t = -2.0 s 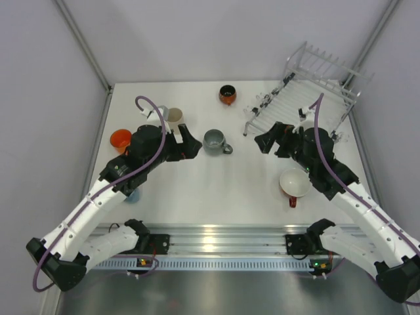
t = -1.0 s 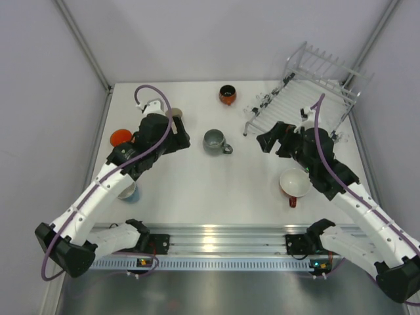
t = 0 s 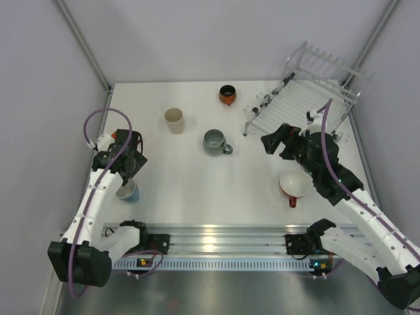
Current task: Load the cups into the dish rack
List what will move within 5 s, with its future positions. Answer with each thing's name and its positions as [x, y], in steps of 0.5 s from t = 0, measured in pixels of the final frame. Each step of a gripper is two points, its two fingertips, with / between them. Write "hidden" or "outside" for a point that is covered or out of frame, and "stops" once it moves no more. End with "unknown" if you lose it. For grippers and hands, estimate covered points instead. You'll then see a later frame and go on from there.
blue mug: [129, 191] [129, 192] [129, 193] [139, 185] [165, 162] [182, 144] [184, 134] [186, 129] stops
robot's left gripper: [125, 178]/[138, 164] [128, 188]/[137, 176] [132, 187]/[134, 185] [135, 181]/[135, 181] [159, 157]/[159, 157] [177, 142]/[177, 142] [175, 133]/[175, 133] [177, 130]/[177, 130] [179, 130]/[179, 130] [181, 132]/[181, 132] [182, 134]/[181, 134]
robot's right gripper: [263, 137]/[284, 140] [262, 137]/[283, 141] [261, 139]/[282, 142] [257, 141]/[278, 141] [250, 146]/[267, 143] [238, 144]/[249, 139] [220, 141]/[226, 137] [206, 127]/[209, 124] [190, 130]/[192, 127] stops

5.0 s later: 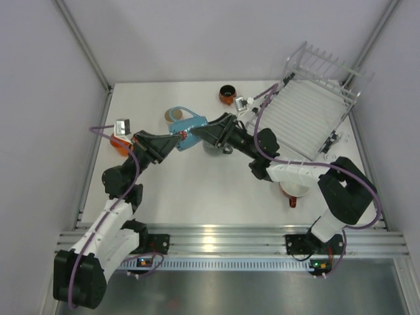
blue mug: [188, 131] [196, 135] [220, 126] [262, 110] [280, 115] [279, 116] [275, 119] hidden [283, 111] [288, 105] [291, 102]
robot's left gripper: [182, 134]/[182, 134] [187, 134]/[183, 135] [190, 140]/[188, 137] [185, 149]/[194, 145] [173, 156]/[188, 153] [171, 158]/[186, 156] stops
robot's right gripper: [190, 129]/[190, 127] [197, 131]/[198, 131] [218, 125]/[219, 129] [260, 106]/[272, 109] [280, 113]/[298, 116] [277, 106]/[293, 111] [272, 111]/[287, 117] [270, 110]/[285, 116] [279, 104]/[295, 108] [284, 97]/[300, 99] [287, 96]/[303, 97]

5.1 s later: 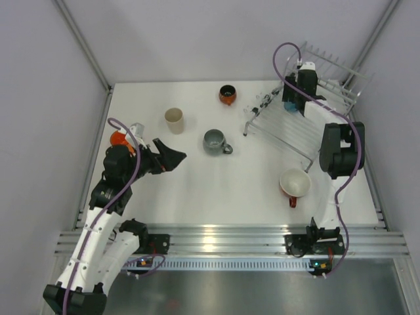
blue mug: [292, 101] [293, 102] [294, 102] [294, 100] [293, 97] [293, 93] [293, 92] [293, 91] [292, 89] stops
robot's right gripper: [287, 95]/[303, 96] [287, 97]/[305, 98] [290, 95]/[309, 96] [299, 103]/[299, 103] [296, 105]/[296, 105] [295, 100]/[295, 100] [297, 97]/[297, 97] [298, 90]/[298, 90] [294, 101]/[294, 101] [293, 104]/[293, 104] [297, 96]/[297, 96]

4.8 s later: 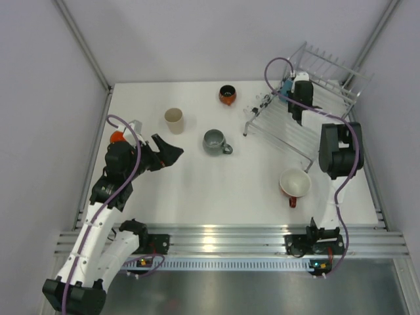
robot's left gripper: [166, 154]/[182, 150] [164, 152]/[181, 147] [157, 135]/[176, 131] [157, 115]/[178, 113] [162, 110]/[181, 109] [173, 113]/[189, 114] [180, 115]/[196, 117] [209, 133]/[224, 134] [201, 137]/[215, 131] [201, 143]/[210, 137] [203, 150]/[204, 149]
robot's right gripper: [294, 104]/[294, 104] [299, 83]/[300, 83] [268, 92]/[291, 92] [259, 118]/[280, 115] [261, 119]/[282, 115] [261, 121]/[283, 117] [262, 121]/[284, 116] [262, 121]/[285, 117] [266, 120]/[290, 116] [265, 122]/[289, 118] [263, 123]/[286, 118]

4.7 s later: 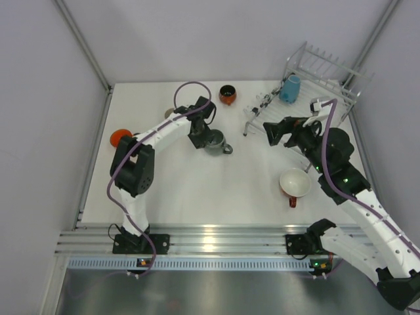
round grey mug: [215, 142] [210, 145] [206, 142] [202, 136] [199, 133] [196, 133] [195, 134] [204, 133] [235, 120] [275, 106] [298, 114]
robot's left gripper: [203, 147]/[209, 143] [201, 151]/[203, 150] [195, 131]/[196, 130] [191, 130]/[192, 130] [189, 130]/[190, 130] [187, 131]/[188, 131] [185, 132]/[186, 132] [183, 131]/[193, 132] [176, 137]/[192, 136] [166, 144]/[184, 141] [167, 149]/[185, 146]
robot's right gripper: [265, 122]/[289, 118] [261, 124]/[283, 119] [235, 141]/[247, 134] [219, 145]/[223, 144] [204, 153]/[204, 153] [192, 154]/[191, 156] [191, 155]/[190, 156] [202, 149]/[202, 150] [227, 134]/[227, 136] [264, 113]/[265, 115] [291, 131]/[294, 132]

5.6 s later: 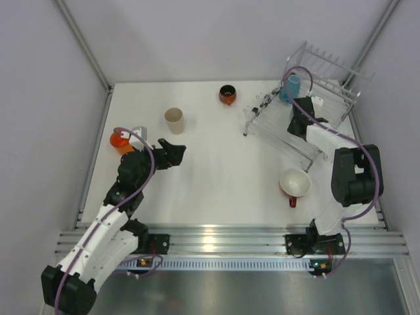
round grey mug: [302, 116] [308, 115] [314, 112] [319, 110] [323, 107] [328, 107] [330, 107] hidden hidden hidden [331, 107]
robot's left gripper: [166, 149]/[184, 146] [166, 149]/[184, 146] [166, 149]/[184, 146] [166, 149]/[184, 146] [166, 149]/[184, 146] [166, 149]/[184, 146] [166, 149]/[184, 146] [163, 148]/[181, 145] [162, 150]/[181, 145] [147, 134]/[168, 125] [117, 144]/[132, 131]
robot's right gripper: [295, 130]/[298, 131] [302, 129]/[305, 131] [306, 126]/[310, 128] [310, 120]/[314, 123] [317, 115]/[320, 117] [324, 113]/[327, 114] [325, 112]/[330, 114] [324, 110]/[332, 114] [311, 109]/[321, 114] [269, 124]/[277, 125] [263, 129]/[271, 130]

